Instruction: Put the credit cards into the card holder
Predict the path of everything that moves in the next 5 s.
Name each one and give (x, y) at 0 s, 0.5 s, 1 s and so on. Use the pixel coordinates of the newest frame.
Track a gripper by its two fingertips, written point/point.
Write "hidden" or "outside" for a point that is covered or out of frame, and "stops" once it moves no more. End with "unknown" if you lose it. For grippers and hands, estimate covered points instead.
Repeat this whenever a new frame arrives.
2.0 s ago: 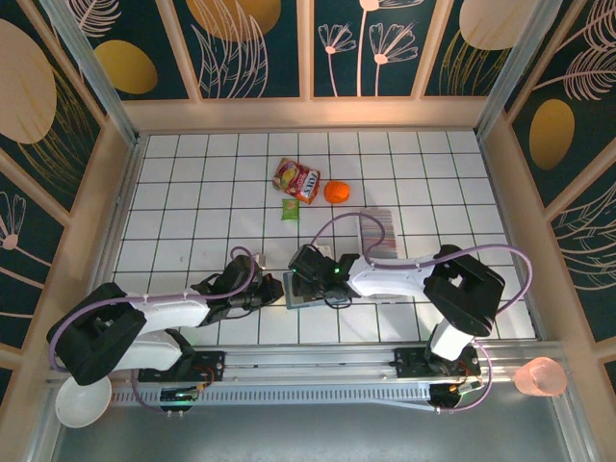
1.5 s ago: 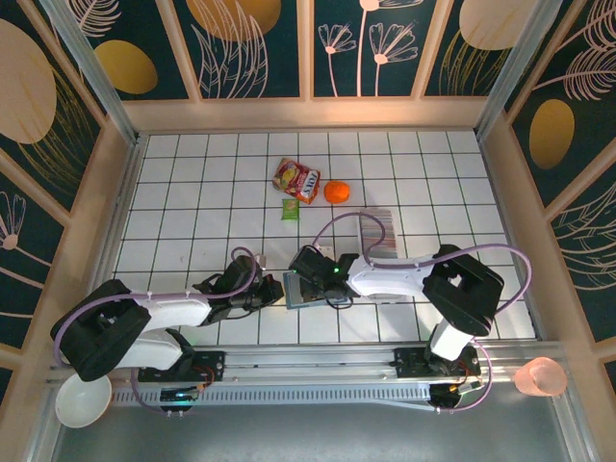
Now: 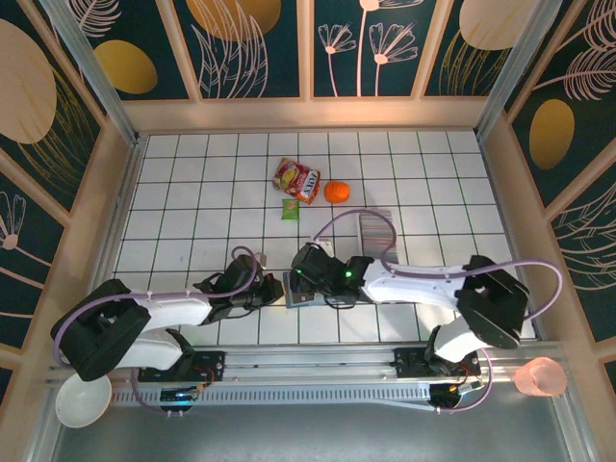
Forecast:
robot's left gripper: (283, 290)/(283, 290) (279, 287)/(285, 284) (280, 289)/(287, 286) (282, 289)/(285, 287) (283, 288)/(284, 288) (284, 289)/(284, 289) (283, 289)/(283, 289) (272, 282)/(272, 282) (262, 281)/(266, 279) (266, 287)/(273, 284) (267, 288)/(272, 285)
robot's right gripper: (297, 280)/(316, 279) (316, 290)/(332, 291) (318, 294)/(334, 295) (307, 291)/(323, 292) (305, 289)/(319, 290) (299, 288)/(312, 289) (295, 286)/(308, 287) (283, 285)/(296, 286) (294, 284)/(310, 285) (314, 289)/(331, 291) (303, 287)/(319, 289)

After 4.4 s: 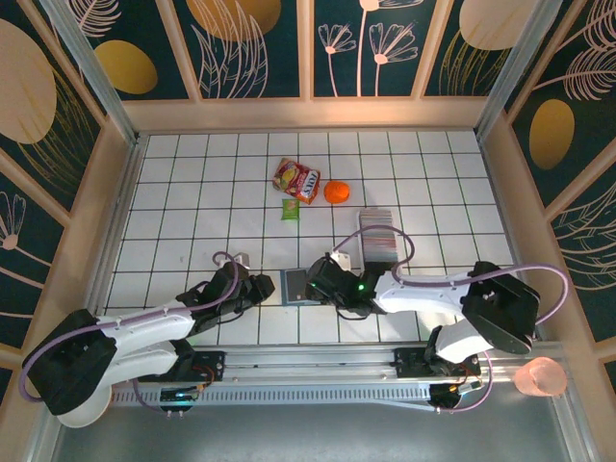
robot's left gripper: (266, 287)/(272, 284) (267, 288)/(272, 285) (267, 287)/(272, 284) (265, 284)/(268, 282) (259, 283)/(261, 281) (257, 283)/(262, 279) (269, 275)/(281, 270) (273, 275)/(285, 271) (269, 281)/(280, 277) stops
robot's right gripper: (313, 287)/(330, 289) (305, 287)/(322, 290) (297, 285)/(313, 287) (286, 286)/(301, 288) (273, 281)/(287, 282) (272, 252)/(285, 247) (358, 249)/(368, 219) (381, 272)/(379, 240) (379, 267)/(377, 243) (379, 268)/(376, 248) (380, 265)/(379, 254)

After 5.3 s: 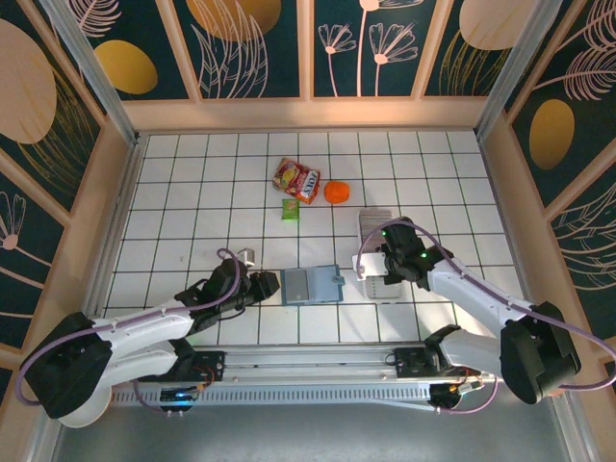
robot's right gripper: (381, 264)/(380, 257) (381, 263)/(381, 260) (372, 255)/(372, 255) (334, 252)/(334, 252) (322, 277)/(322, 277) (318, 278)/(318, 278) (318, 279)/(318, 279) (314, 279)/(314, 279) (313, 282)/(313, 282) (311, 282)/(314, 283) (310, 279)/(320, 281)

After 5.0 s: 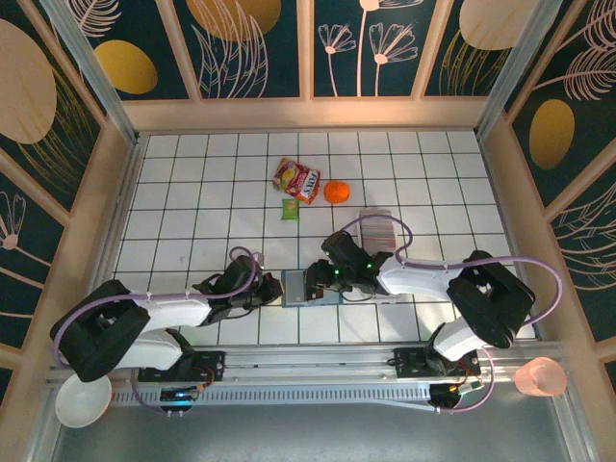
black credit card: (313, 284) (309, 285) (300, 287) (295, 289) stops
robot's left gripper: (281, 289)/(281, 289) (281, 289)/(281, 289) (280, 290)/(280, 290) (276, 293)/(276, 293) (276, 292)/(276, 292) (277, 291)/(277, 291) (275, 294)/(275, 294) (274, 294)/(274, 294) (274, 294)/(274, 294) (275, 293)/(275, 293) (262, 284)/(262, 284)
robot's right gripper: (310, 279)/(320, 281) (307, 285)/(315, 286) (297, 286)/(306, 287) (287, 287)/(298, 288) (292, 289)/(309, 290) (306, 296)/(323, 298) (297, 295)/(313, 297) (292, 293)/(308, 295) (286, 290)/(302, 292) (282, 288)/(298, 290) (270, 287)/(285, 290)

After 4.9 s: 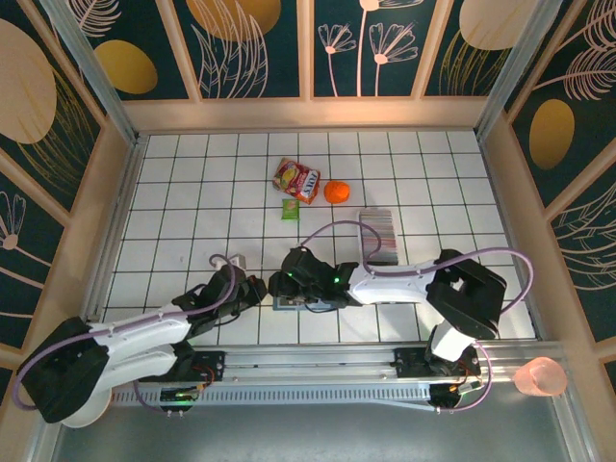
robot's left gripper: (265, 286)/(265, 286) (247, 283)/(251, 280) (251, 284)/(264, 279) (264, 283)/(277, 279) (265, 283)/(278, 280) (264, 285)/(277, 282) (263, 285)/(275, 282) (262, 283)/(273, 280) (261, 283)/(271, 280) (258, 287)/(268, 282) (258, 288)/(267, 284)
robot's right gripper: (273, 287)/(288, 290) (242, 270)/(256, 271) (311, 197)/(326, 191) (373, 255)/(379, 217) (378, 270)/(373, 235) (377, 267)/(369, 235) (378, 265)/(373, 246) (380, 262)/(377, 253) stops

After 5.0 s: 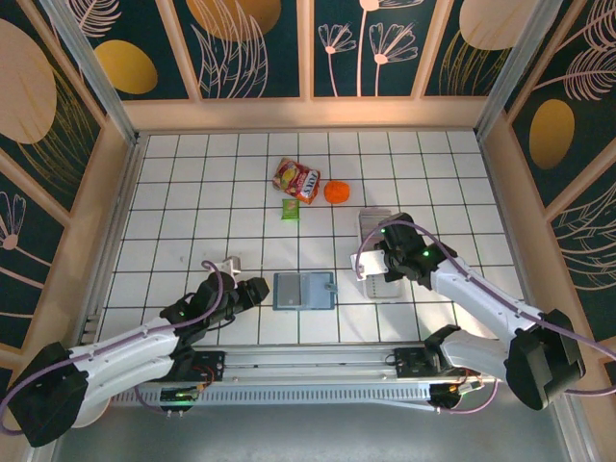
robot's right gripper: (380, 259)/(379, 253) (380, 258)/(379, 254) (383, 262)/(383, 262) (380, 261)/(380, 261) (379, 271)/(379, 271) (381, 269)/(381, 269) (379, 268)/(379, 267) (377, 266)/(377, 258) (379, 277)/(377, 246) (377, 267)/(375, 249) (378, 263)/(377, 256)

